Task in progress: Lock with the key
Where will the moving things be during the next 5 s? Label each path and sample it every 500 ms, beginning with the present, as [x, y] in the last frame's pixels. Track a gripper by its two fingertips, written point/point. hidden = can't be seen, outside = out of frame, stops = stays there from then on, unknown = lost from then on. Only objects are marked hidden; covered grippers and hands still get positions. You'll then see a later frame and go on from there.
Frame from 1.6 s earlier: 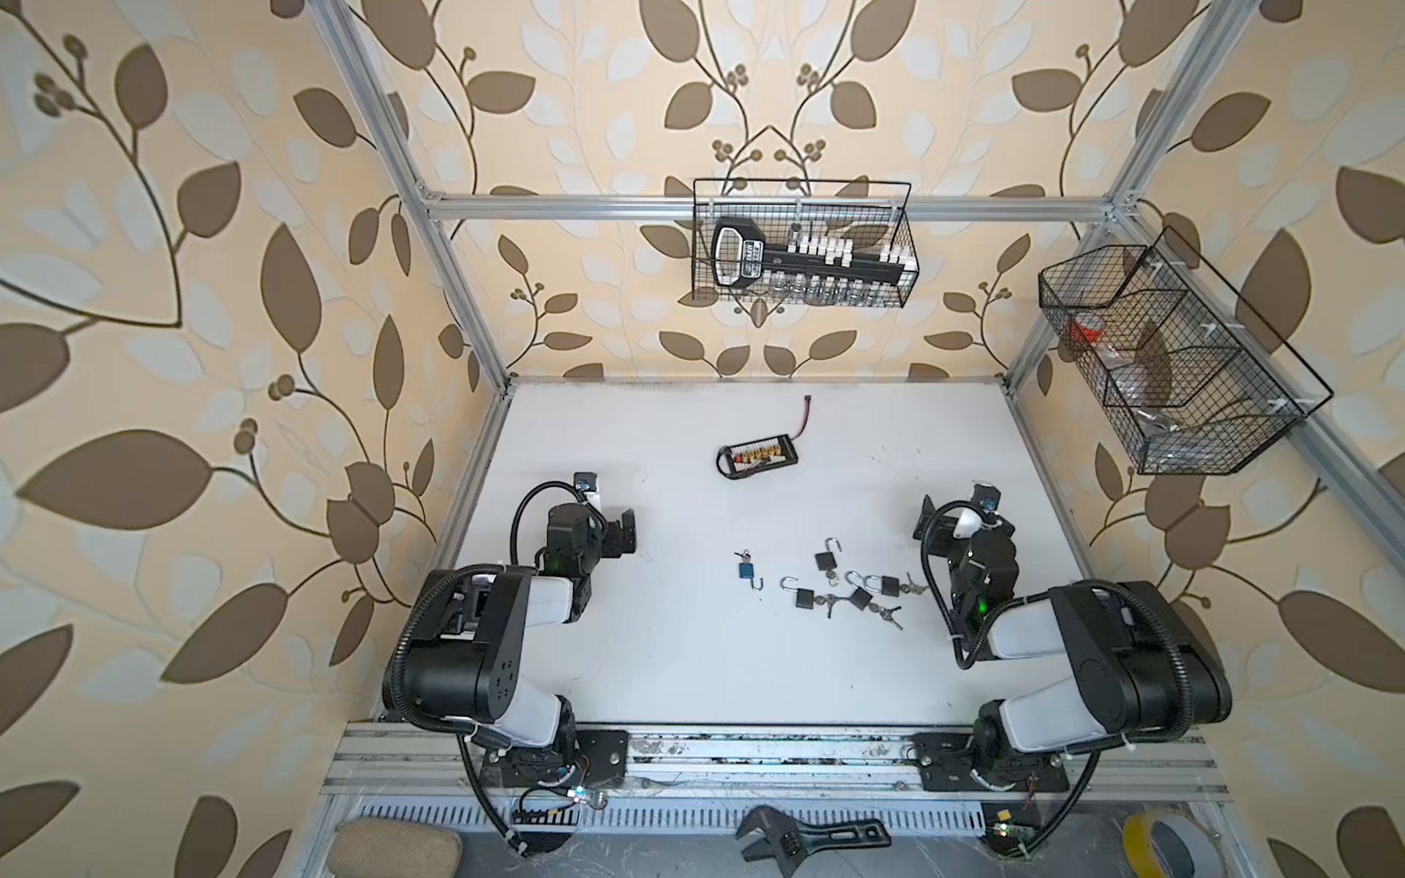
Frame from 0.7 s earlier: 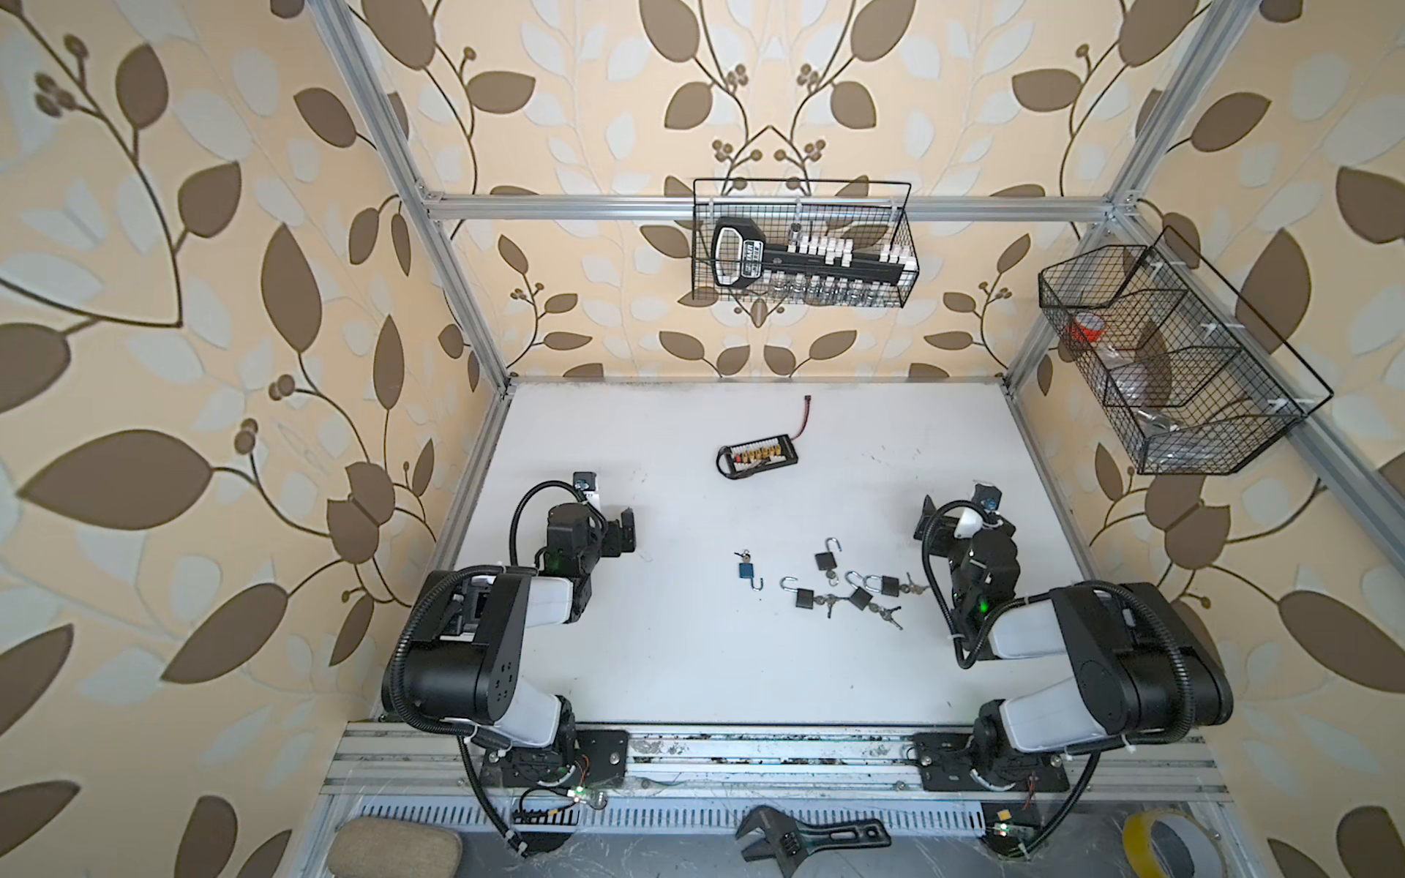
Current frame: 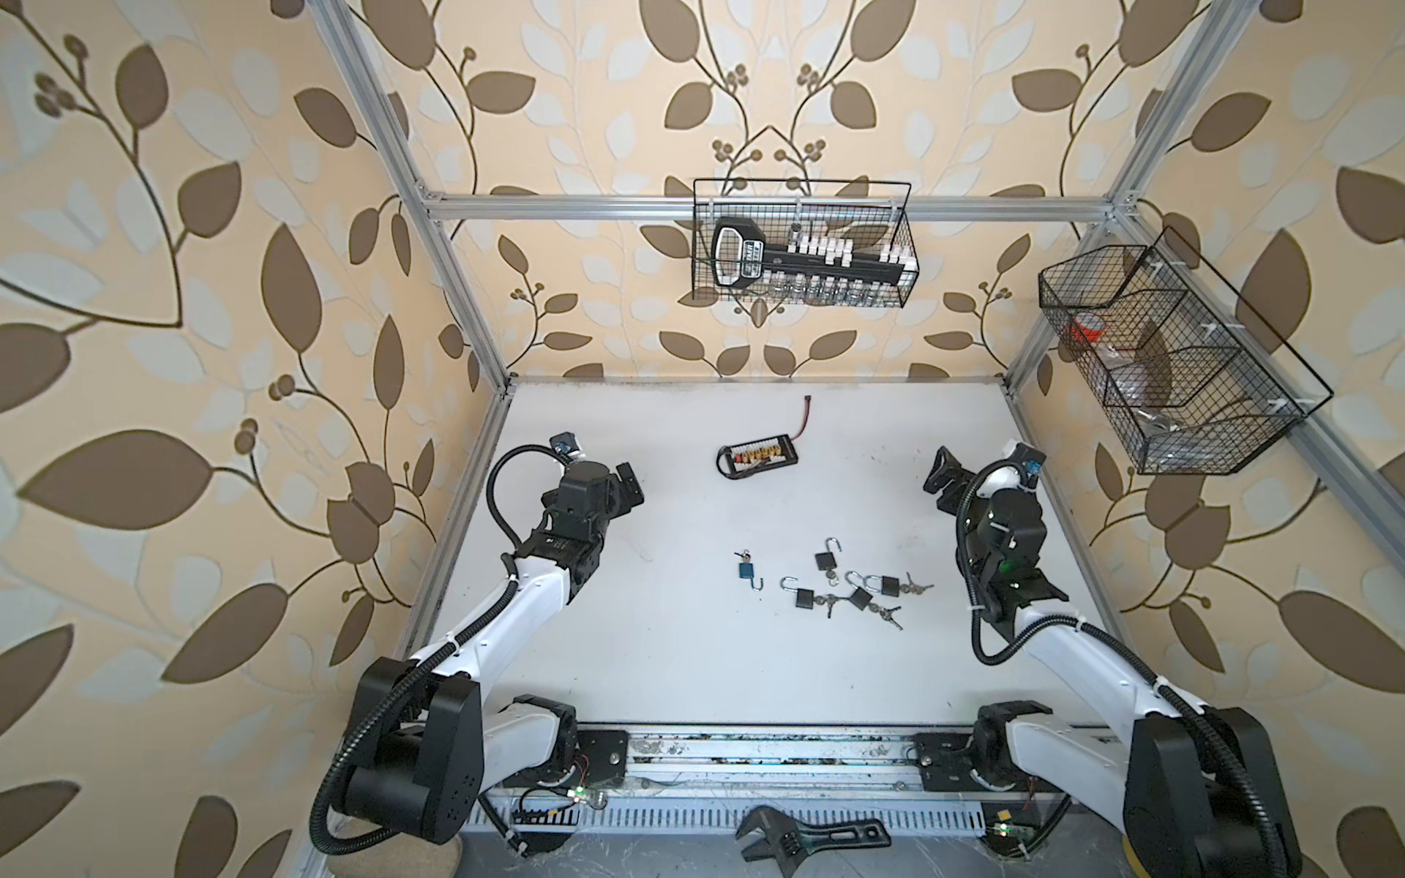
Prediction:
blue padlock: [749, 573] [749, 573] [749, 573] hidden hidden hidden hidden hidden [844, 513] [848, 524] [850, 527]
robot's left gripper: [575, 489]/[627, 471] [661, 529]/[713, 520] [644, 567]/[696, 557] [625, 565]/[667, 542] [623, 569]/[666, 547] [621, 572]/[665, 549] [616, 559]/[664, 536] [668, 540]/[712, 542] [779, 553]/[819, 586] [822, 527]/[852, 551] [833, 535]/[849, 548]
robot's right gripper: [943, 450]/[995, 471] [834, 492]/[873, 493] [764, 567]/[797, 560] [734, 562]/[761, 557] [734, 567]/[756, 562] [738, 568]/[754, 565] [743, 567]/[754, 565] [803, 521]/[811, 526] [848, 499]/[852, 509] [849, 512]/[851, 523] [852, 513]/[853, 524]

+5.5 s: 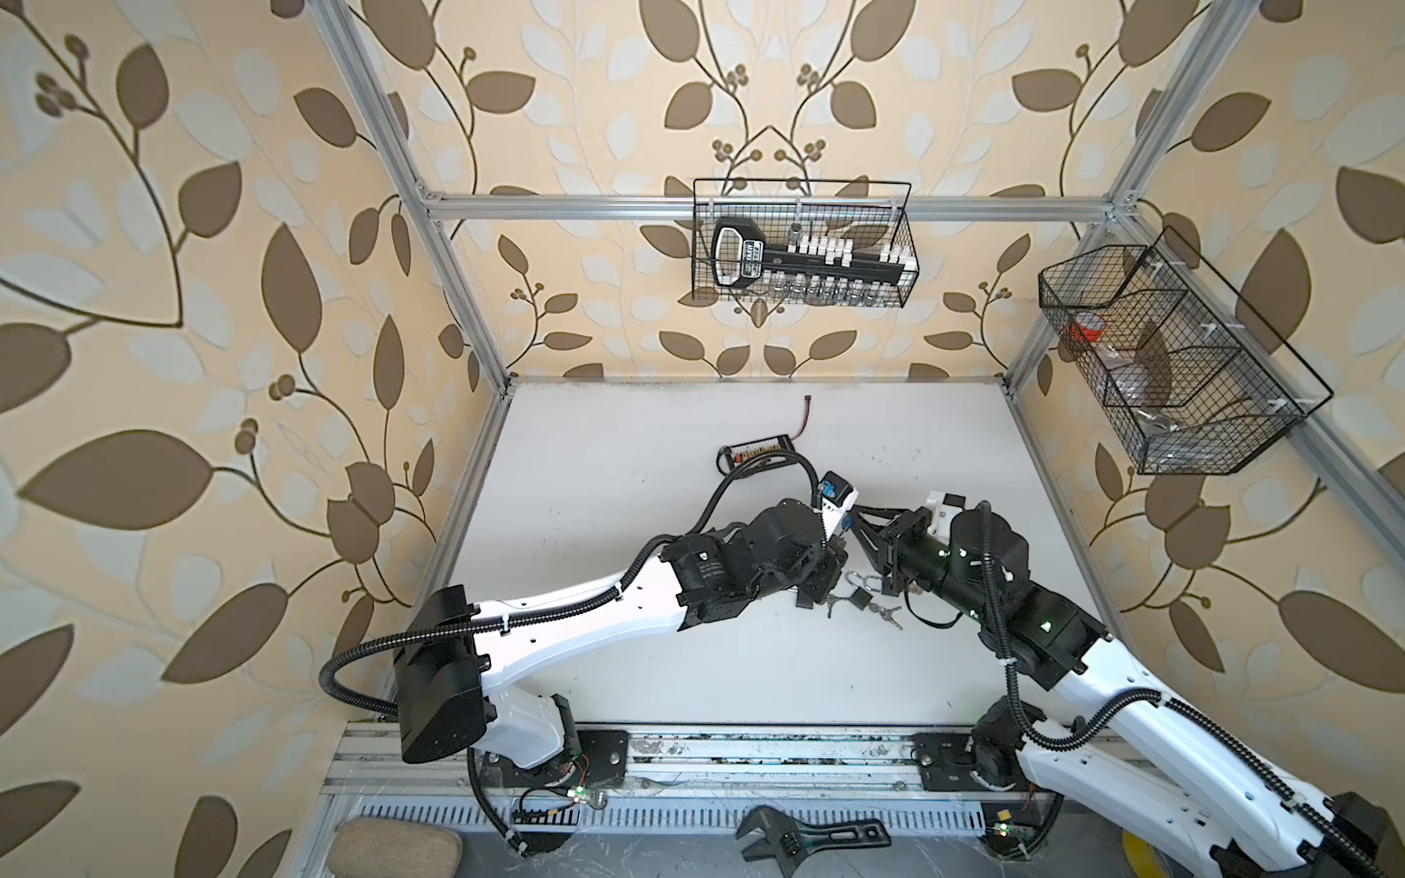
blue padlock: [850, 525] [847, 527] [819, 504] [812, 504] [813, 501] [816, 519] [816, 526] [813, 528] [809, 527] [803, 524] [795, 524]
keys of blue padlock: hidden hidden [828, 489] [829, 497] [835, 501] [838, 519] [837, 529] hidden hidden hidden hidden
robot's left gripper: [841, 545]/[843, 547] [838, 545]/[840, 547] [812, 527]/[814, 529] [794, 514]/[795, 515] [800, 513]/[801, 514] [803, 531]/[803, 532] [801, 538]/[801, 540] [801, 538]/[801, 540] [799, 536]/[799, 538] [794, 530]/[794, 532] [786, 533]/[786, 535]
robot's right gripper: [851, 511]/[852, 522] [852, 512]/[852, 523] [866, 478]/[884, 507] [858, 505]/[894, 481] [826, 526]/[845, 488] [847, 518]/[844, 481] [831, 534]/[822, 502] [824, 534]/[820, 522] [819, 528]/[817, 523] [814, 523]/[813, 519] [797, 524]/[796, 520]

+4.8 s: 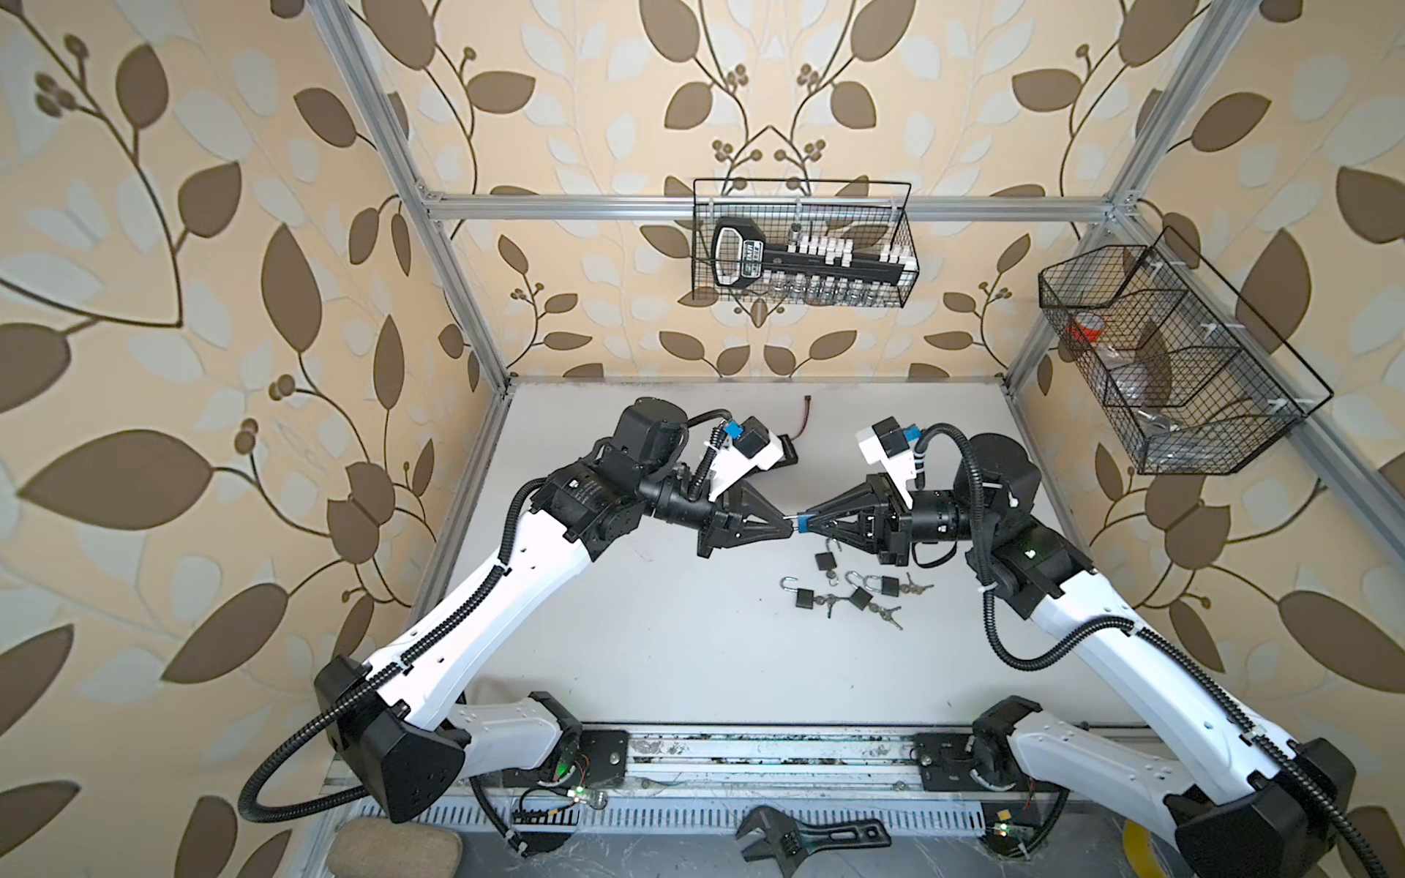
blue padlock: [799, 522] [788, 527] [778, 532] [769, 536] [777, 532] [786, 521] [793, 520] [801, 526] stops
robot's left gripper: [792, 531]/[792, 533] [779, 537]/[780, 539] [778, 537]/[778, 539] [767, 551]/[767, 552] [778, 539]/[778, 541] [781, 538]/[781, 540] [784, 519]/[784, 520] [792, 537]/[792, 539] stops
robot's right gripper: [808, 522]/[807, 518] [783, 525]/[783, 521] [781, 526]/[781, 521] [760, 538]/[760, 533] [779, 528]/[779, 523] [787, 531]/[787, 525] [812, 537]/[817, 503] [834, 508]/[838, 483] [827, 527]/[826, 510] stops

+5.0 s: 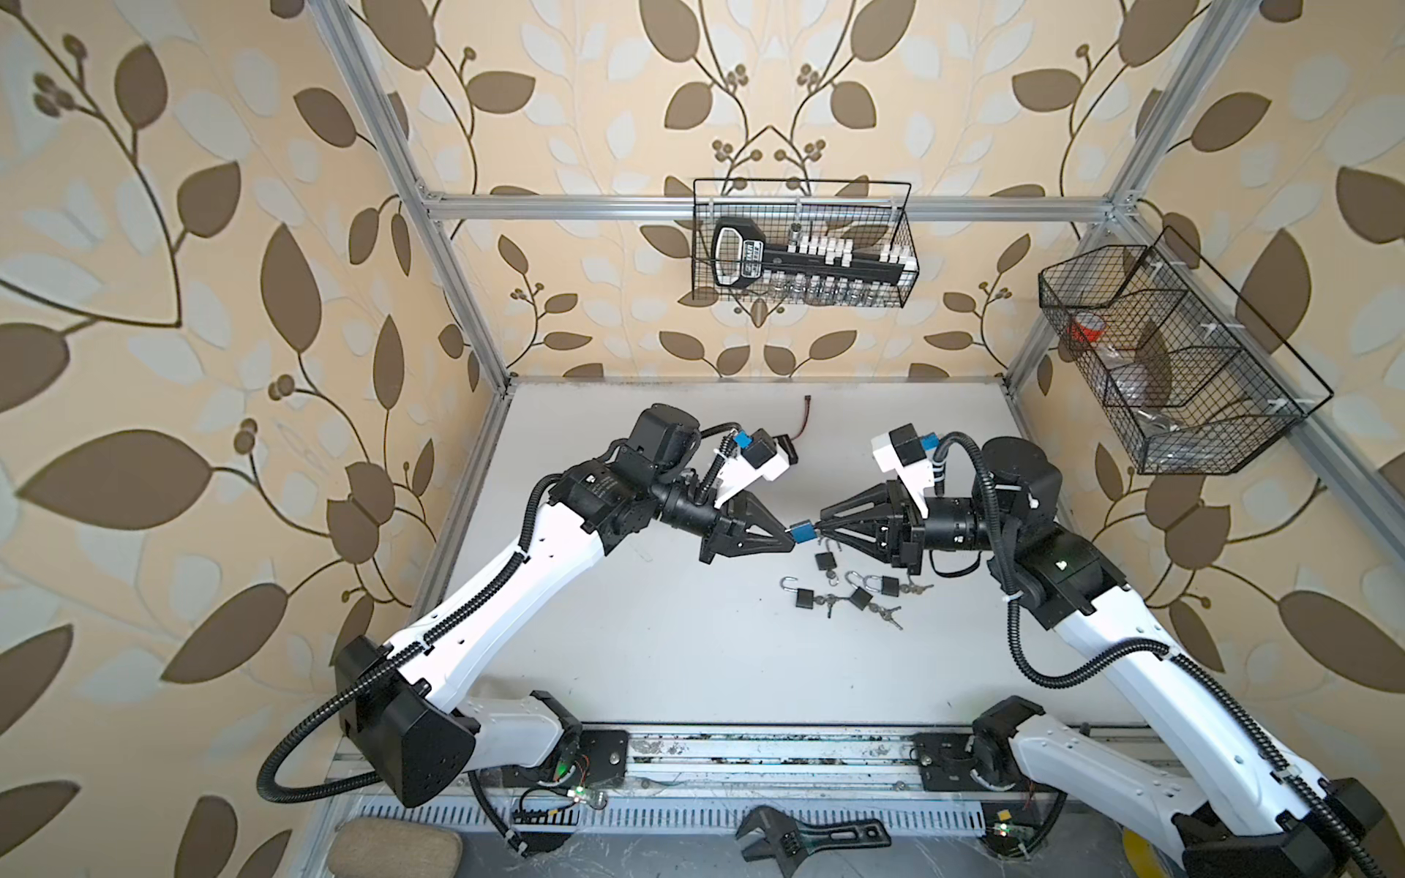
blue padlock: [801, 533] [804, 538] [790, 527] [756, 532] [708, 559] [687, 551] hidden hidden hidden hidden hidden
keys of blue padlock: [821, 527] [825, 531] [850, 516] [854, 520] [814, 560] [786, 575] [799, 566] [836, 533] stops
robot's left gripper: [793, 545]/[793, 546] [794, 547]/[794, 548] [789, 542]/[789, 543] [737, 550]/[739, 551] [699, 584]/[701, 584] [689, 565]/[690, 565] [656, 557]/[658, 557] [650, 570]/[651, 572] [655, 589]/[656, 590] [655, 586]/[660, 596] [658, 576]/[666, 590]
robot's right gripper: [822, 527]/[822, 516] [825, 524]/[825, 522] [862, 517]/[862, 515] [867, 509]/[867, 508] [825, 557]/[825, 556] [794, 570]/[794, 569] [803, 564]/[804, 564] [850, 518]/[851, 518] [848, 527]/[848, 527] stops

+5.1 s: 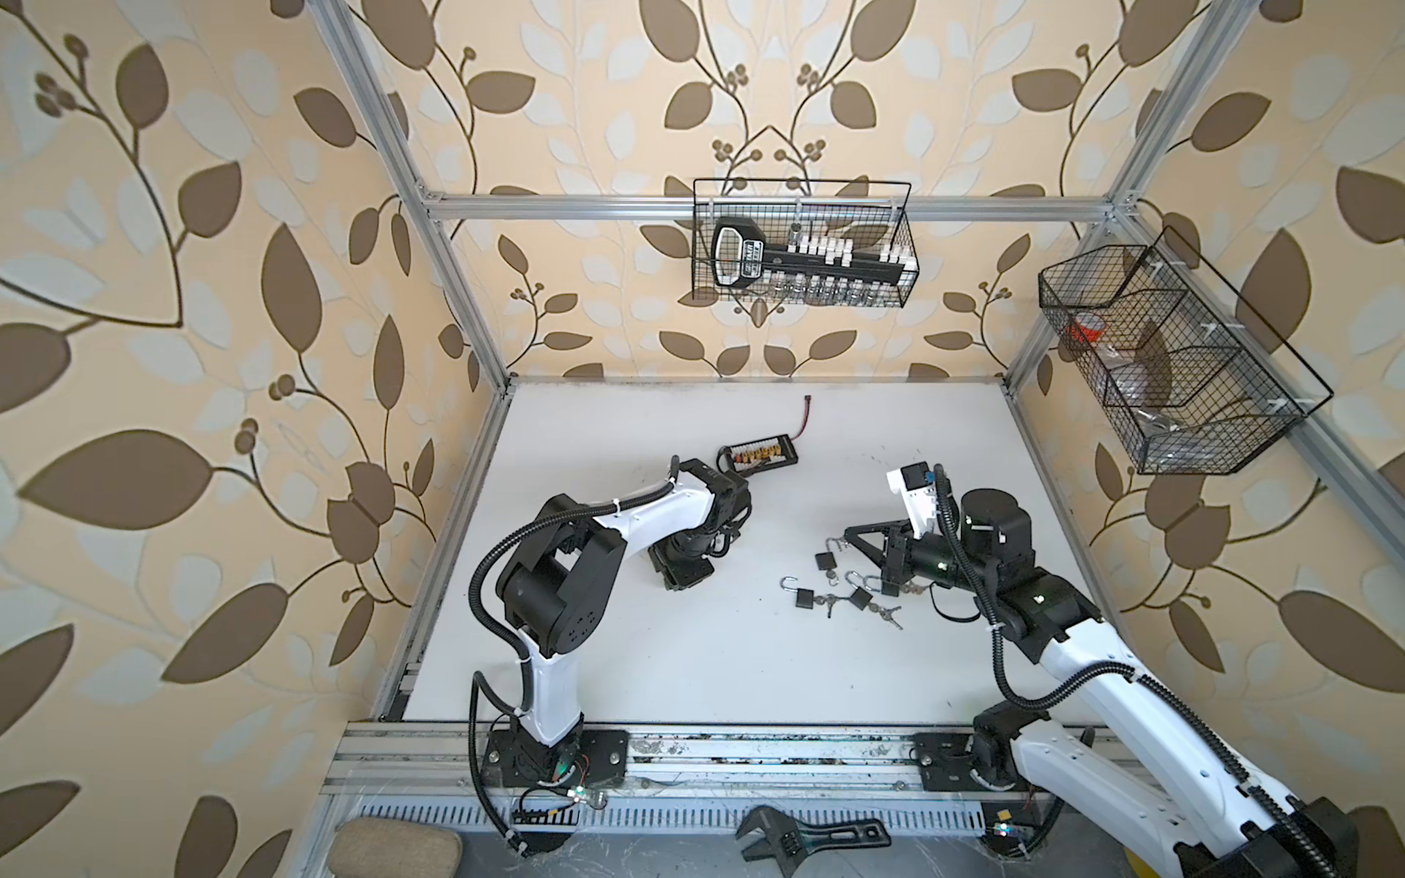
keys of blue padlock: [841, 538] [841, 538] [841, 538] hidden hidden hidden [689, 578] [689, 579] hidden hidden hidden
robot's left gripper: [662, 574]/[671, 590] [665, 569]/[672, 581] [654, 537]/[663, 546] [630, 510]/[671, 513] [604, 517]/[640, 494] [604, 507]/[630, 480] [609, 505]/[633, 478] [623, 519]/[652, 493] [698, 557]/[739, 551] [708, 578]/[751, 567] [707, 572]/[743, 553]
robot's right gripper: [847, 533]/[847, 533] [847, 534]/[847, 534] [848, 534]/[849, 534] [788, 582]/[789, 581] [720, 598]/[722, 597] [705, 576]/[706, 575] [694, 569]/[695, 568] [704, 581]/[718, 578] [793, 569]/[809, 562] [807, 599]/[821, 572] [807, 610]/[812, 582]

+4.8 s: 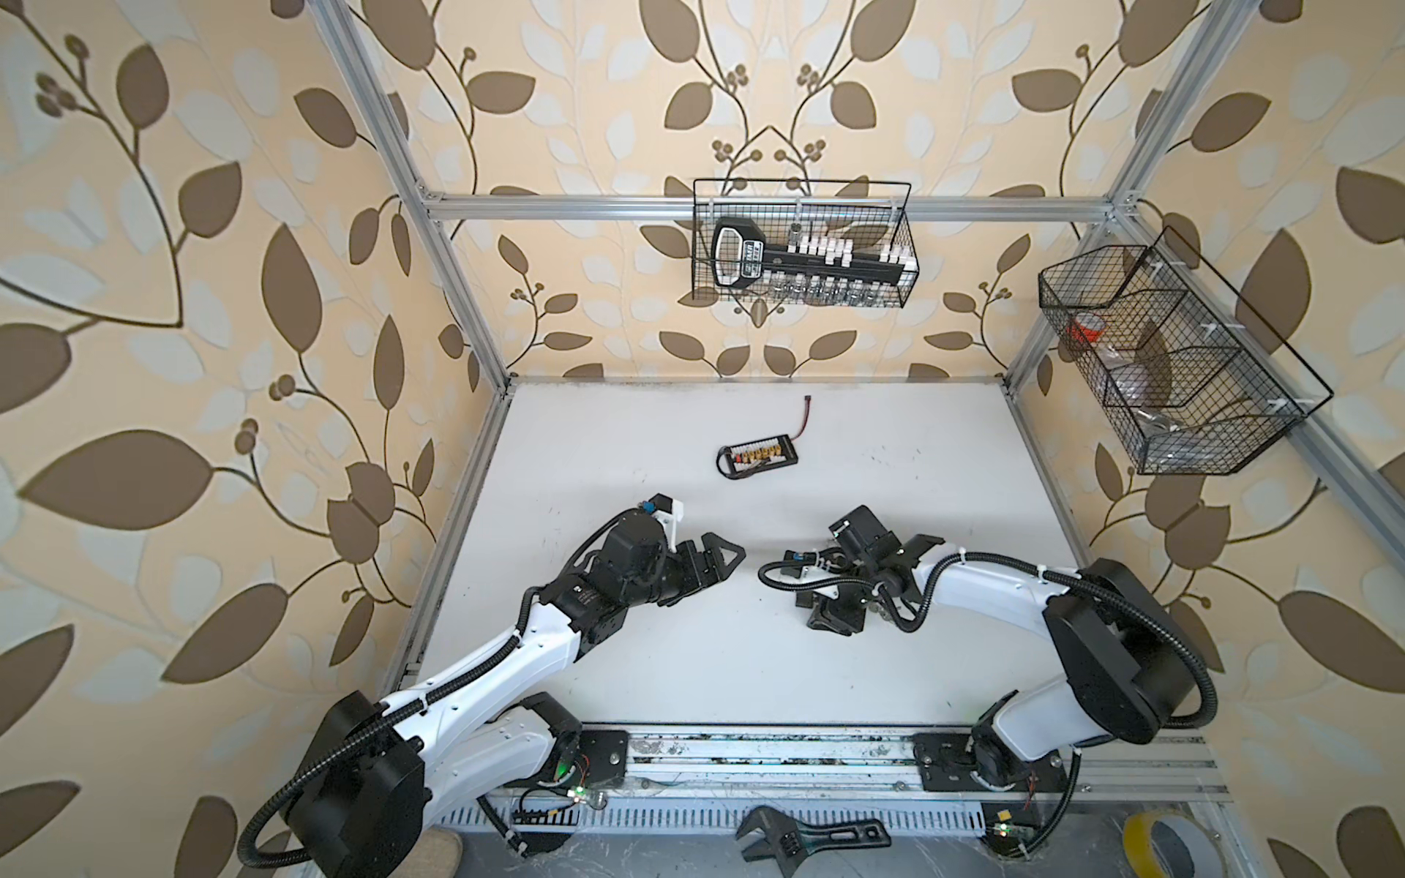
black padlock with keys: [808, 597] [808, 597] [806, 597] [804, 597] [796, 568] [804, 541] stops
robot's left gripper: [706, 572]/[743, 554] [703, 570]/[739, 553] [698, 572]/[734, 554] [682, 573]/[719, 555] [678, 554]/[719, 542] [710, 476]/[754, 489] [769, 474]/[789, 499] [796, 517]/[804, 537] [798, 520]/[804, 538] [798, 527]/[802, 537] [797, 527]/[797, 528]
robot's right gripper: [810, 624]/[816, 594] [803, 603]/[808, 575] [798, 604]/[802, 581] [795, 602]/[797, 588] [785, 572]/[789, 557] [797, 546]/[804, 533] stops

